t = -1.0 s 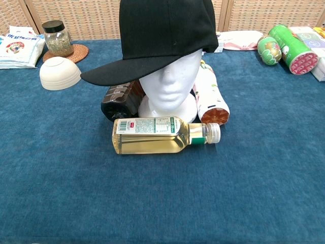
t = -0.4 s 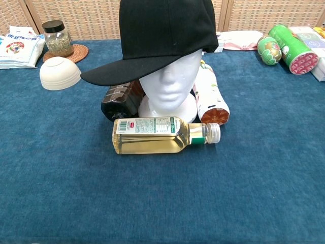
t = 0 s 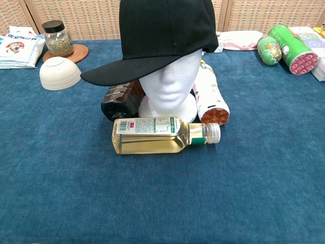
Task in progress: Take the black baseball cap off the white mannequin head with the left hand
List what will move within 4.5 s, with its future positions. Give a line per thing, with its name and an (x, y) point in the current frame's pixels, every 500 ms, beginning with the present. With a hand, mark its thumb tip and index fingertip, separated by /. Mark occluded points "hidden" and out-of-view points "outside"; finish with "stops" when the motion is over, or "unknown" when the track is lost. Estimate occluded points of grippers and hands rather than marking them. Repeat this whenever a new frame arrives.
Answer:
black baseball cap: (155, 38) (155, 38) (155, 38) (161, 35) (157, 32) (109, 8) (63, 1) hidden (50, 18) (65, 33)
white mannequin head: (167, 62) (167, 62) (167, 62) (171, 60) (174, 62) (153, 57) stops
white-labelled tea bottle: (209, 94) (209, 94) (209, 94) (212, 94) (219, 94) stops
left robot hand: outside (85, 107)/(88, 7) (111, 91)/(104, 0) (117, 79)/(122, 0) (98, 68)/(105, 39) (87, 41)/(76, 28) outside outside (24, 39)/(18, 23) (38, 56)/(33, 45)

